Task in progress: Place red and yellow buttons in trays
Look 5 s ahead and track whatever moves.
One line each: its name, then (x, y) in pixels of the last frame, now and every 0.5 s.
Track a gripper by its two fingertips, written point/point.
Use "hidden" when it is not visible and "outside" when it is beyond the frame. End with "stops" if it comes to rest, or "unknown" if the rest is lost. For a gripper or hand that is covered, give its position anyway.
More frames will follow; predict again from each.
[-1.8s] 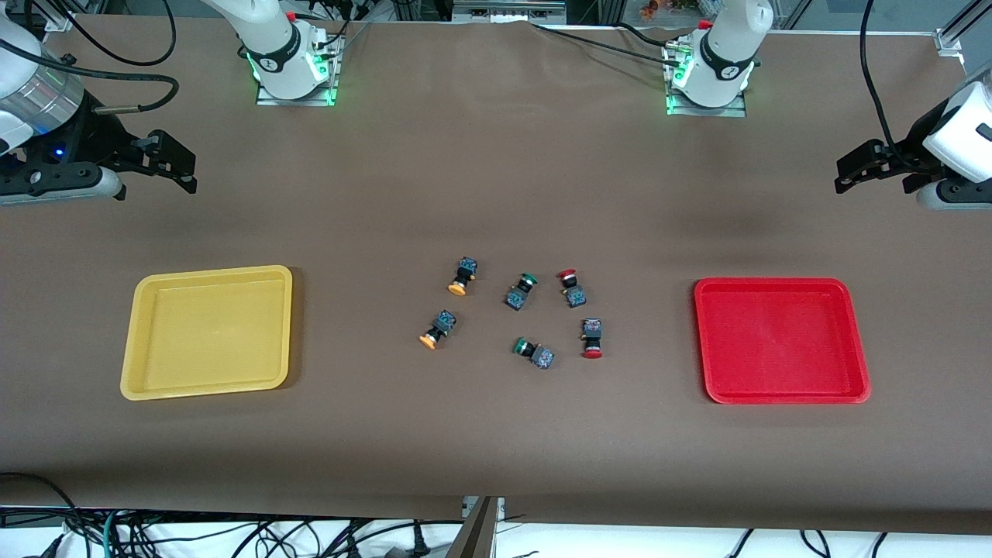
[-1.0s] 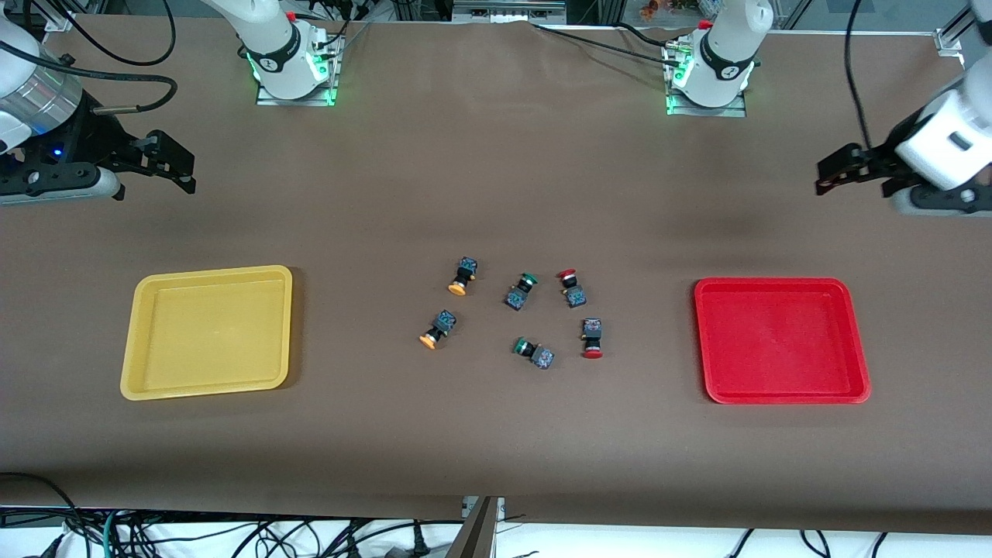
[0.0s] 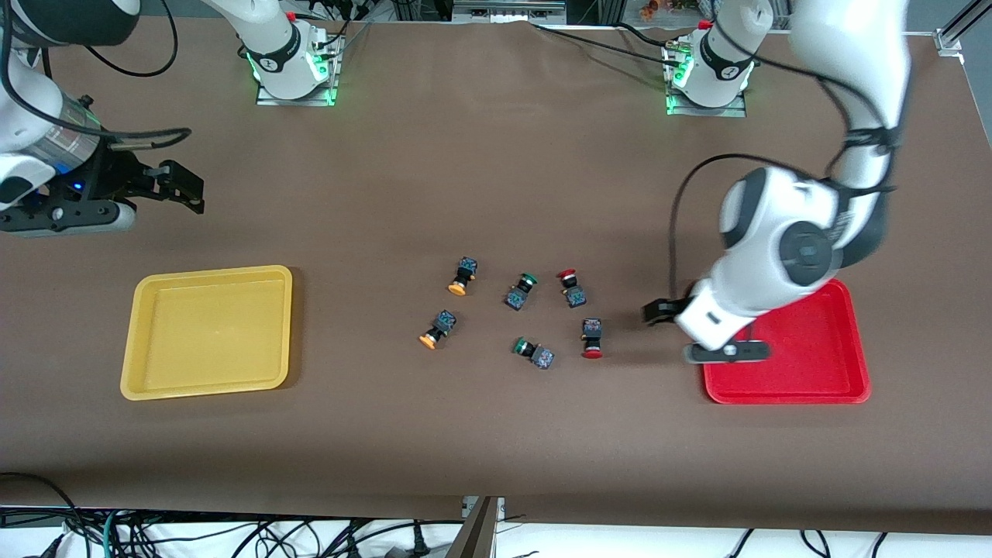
yellow push button: (437, 329) (437, 329) (437, 329) (437, 329) (438, 330) (413, 329) (325, 327) (239, 332) stops
red push button: (592, 338) hidden hidden hidden hidden hidden hidden hidden hidden hidden (766, 361)
robot's left gripper: (648, 321)/(694, 320) (590, 338)/(633, 336) (571, 337)/(612, 337) (569, 335)/(610, 335) (581, 335)/(600, 335) (601, 335)/(620, 334) (694, 337)/(716, 340) (775, 350)/(798, 358) (785, 357)/(804, 367) (758, 347)/(785, 364) (752, 336)/(795, 358)
robot's right gripper: (137, 214)/(199, 210) (227, 259)/(281, 250) (356, 322)/(402, 322) (412, 332)/(451, 345) (423, 326)/(454, 339) (417, 330)/(433, 335) (320, 332)/(339, 332) (232, 338)/(250, 334) (248, 335)/(282, 331) (373, 298)/(409, 303) (449, 263)/(484, 272)

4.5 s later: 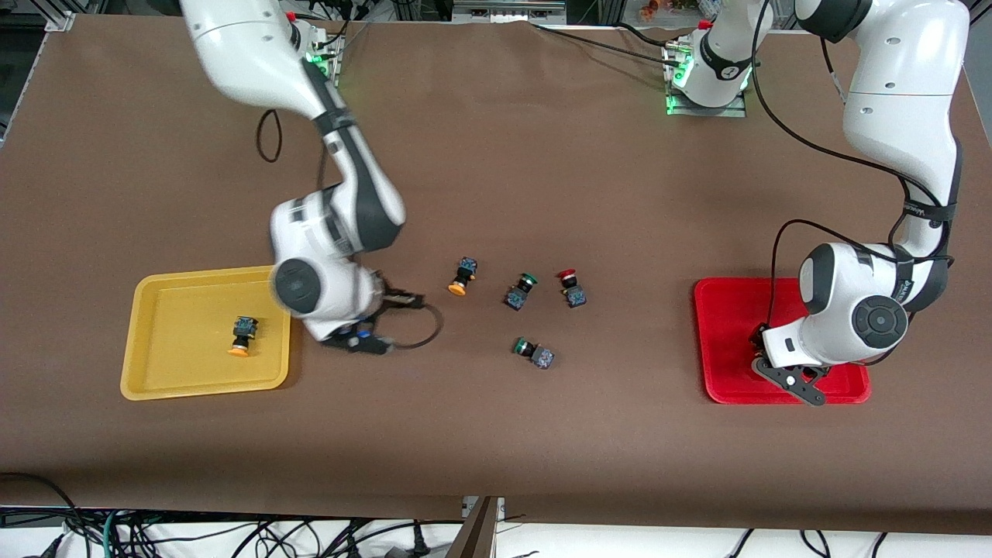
yellow push button: (462, 276) (462, 276) (462, 276) (427, 288) (355, 308) (281, 324) (270, 329) stops
red push button: (572, 288) (572, 288) (572, 288) (572, 288) (572, 288) (572, 288) (572, 288) hidden hidden (770, 322) (828, 332)
robot's left gripper: (757, 347)/(786, 365) (750, 334)/(794, 356) (691, 308)/(740, 314) (663, 301)/(709, 300) (642, 297)/(687, 294) (578, 291)/(617, 281) (558, 300)/(594, 289) (560, 292)/(578, 288) (629, 301)/(649, 297) (749, 308)/(770, 311) (818, 326)/(837, 332)
robot's right gripper: (381, 295)/(416, 300) (448, 262)/(483, 272) (447, 256)/(480, 265) (448, 266)/(465, 270) (347, 290)/(366, 290) (247, 306)/(265, 303) (245, 315)/(282, 308) (265, 315)/(311, 310) (233, 265)/(288, 256) (157, 219)/(215, 207) (154, 209)/(213, 204)

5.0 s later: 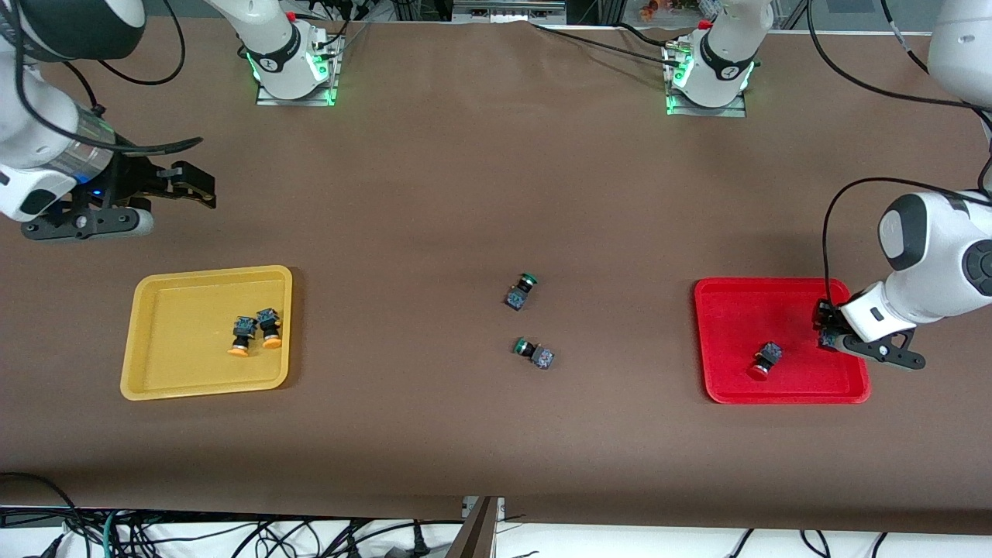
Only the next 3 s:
red push button: (829, 332) (808, 342) stops
robot's left gripper: (817, 325)/(837, 331) (806, 333)/(833, 342) (808, 318)/(854, 337) (793, 259)/(848, 279) (796, 225)/(860, 237) (856, 221)/(920, 221) (820, 210)/(881, 204)

